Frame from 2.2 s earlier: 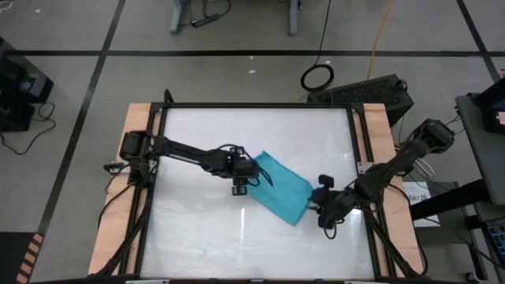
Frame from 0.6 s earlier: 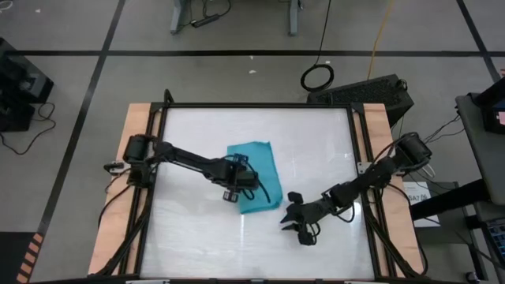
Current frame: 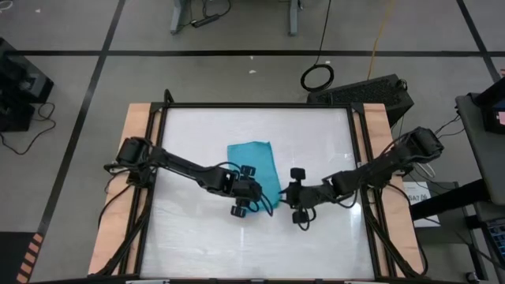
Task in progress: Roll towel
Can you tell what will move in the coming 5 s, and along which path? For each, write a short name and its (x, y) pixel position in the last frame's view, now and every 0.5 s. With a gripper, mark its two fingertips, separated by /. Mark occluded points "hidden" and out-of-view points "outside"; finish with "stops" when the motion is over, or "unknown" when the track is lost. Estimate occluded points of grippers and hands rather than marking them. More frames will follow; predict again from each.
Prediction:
teal towel: (254, 176) (254, 178) (254, 181) (254, 182) (254, 182) (254, 182) (254, 182) (254, 183) (253, 185) stops
robot's left gripper: (255, 188)/(253, 197) (252, 200)/(249, 209) (246, 205)/(243, 214) (247, 201)/(244, 211) (239, 191)/(238, 202) (225, 198)/(225, 209) (227, 203)/(226, 213) (233, 203)/(231, 212) (235, 209)/(232, 219) (235, 216)/(233, 221) (237, 215)/(237, 215)
robot's right gripper: (279, 199)/(279, 193) (274, 204)/(274, 198) (272, 214)/(272, 209) (278, 210)/(276, 202) (279, 212)/(276, 199) (279, 213)/(277, 200) (278, 215)/(276, 202) (274, 212)/(272, 200) (273, 216)/(271, 206) (273, 221)/(270, 213) (278, 226)/(275, 218)

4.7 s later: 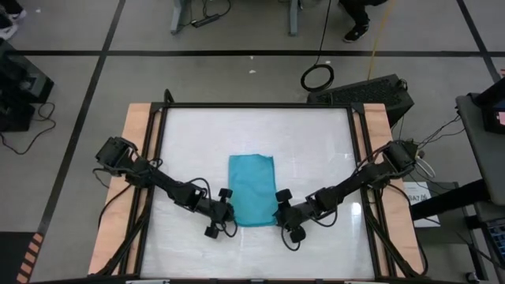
robot's right gripper: (277, 225)/(274, 217) (276, 222)/(274, 215) (278, 220)/(278, 220) (278, 218)/(278, 218) (283, 211)/(283, 211) (278, 206)/(280, 203) (283, 219)/(280, 210) (281, 215)/(278, 205) (280, 217)/(277, 209) (275, 212)/(273, 204) (276, 214)/(274, 205)

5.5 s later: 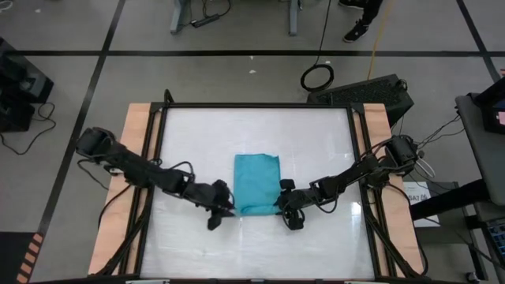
robot's left gripper: (235, 210)/(235, 216) (243, 218)/(241, 225) (247, 212)/(246, 218) (240, 207)/(238, 214) (238, 204)/(237, 209) (241, 208)/(241, 209) (242, 211)/(242, 211) (244, 211)/(244, 211) (243, 212)/(243, 212) (242, 212)/(242, 213) (243, 206)/(243, 206)
robot's right gripper: (276, 213)/(275, 205) (275, 211)/(274, 202) (275, 210)/(274, 202) (275, 210)/(274, 202) (275, 210)/(274, 202) (278, 213)/(276, 203) (279, 215)/(276, 205) (278, 209)/(277, 205) (278, 213)/(278, 212) (276, 204)/(276, 204) (278, 199)/(278, 199)

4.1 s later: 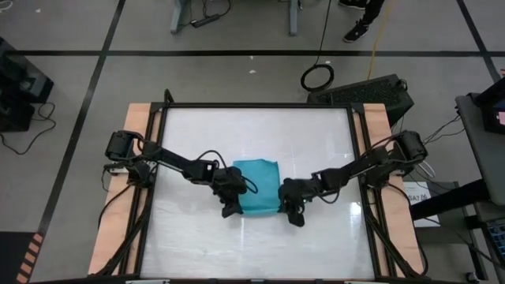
robot's left gripper: (242, 213)/(242, 213) (242, 212)/(242, 212) (242, 206)/(242, 206) (237, 205)/(237, 205) (235, 204)/(235, 205) (235, 204)/(235, 205) (235, 204)/(235, 204) (234, 197)/(236, 202) (235, 202)/(233, 211) (236, 203)/(233, 212) (235, 193)/(234, 202)
robot's right gripper: (277, 211)/(277, 211) (277, 202)/(277, 202) (278, 199)/(278, 199) (277, 196)/(278, 195) (276, 203)/(274, 193) (275, 205)/(272, 194) (274, 205)/(271, 197) (273, 202)/(272, 197) stops

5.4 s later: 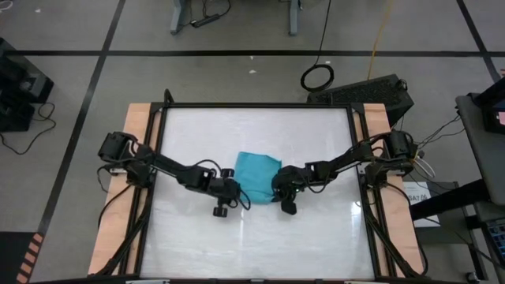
teal towel: (256, 179) (258, 186) (259, 186) stops
robot's left gripper: (236, 197)/(235, 199) (241, 205)/(241, 205) (239, 205)/(239, 205) (239, 207)/(240, 207) (238, 207)/(239, 208) (239, 206)/(239, 206) (239, 206)/(239, 206) (242, 201)/(242, 205) (241, 204)/(238, 213) (239, 206)/(236, 214) (240, 201)/(237, 209)
robot's right gripper: (272, 201)/(272, 200) (276, 204)/(276, 203) (278, 204)/(279, 203) (279, 203)/(280, 202) (282, 217)/(278, 207) (279, 210)/(276, 200) (278, 211)/(276, 201) (278, 208)/(277, 204) (278, 207)/(278, 206) (276, 207)/(276, 206) (276, 210)/(276, 210)

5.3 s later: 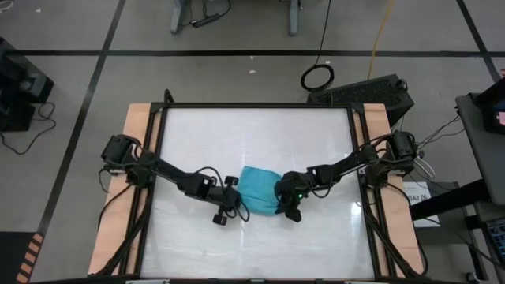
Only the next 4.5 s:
robot's left gripper: (239, 204)/(239, 205) (240, 216)/(240, 217) (239, 212)/(239, 212) (238, 214)/(238, 214) (237, 214)/(237, 214) (237, 212)/(238, 212) (238, 209)/(238, 210) (238, 208)/(238, 209) (237, 210)/(237, 211) (238, 198)/(237, 204)
robot's right gripper: (276, 212)/(275, 212) (277, 216)/(277, 216) (283, 213)/(283, 213) (284, 208)/(285, 206) (285, 215)/(283, 206) (286, 221)/(282, 211) (282, 220)/(278, 210) (280, 215)/(276, 206) (277, 208)/(275, 200) (276, 206)/(276, 205)

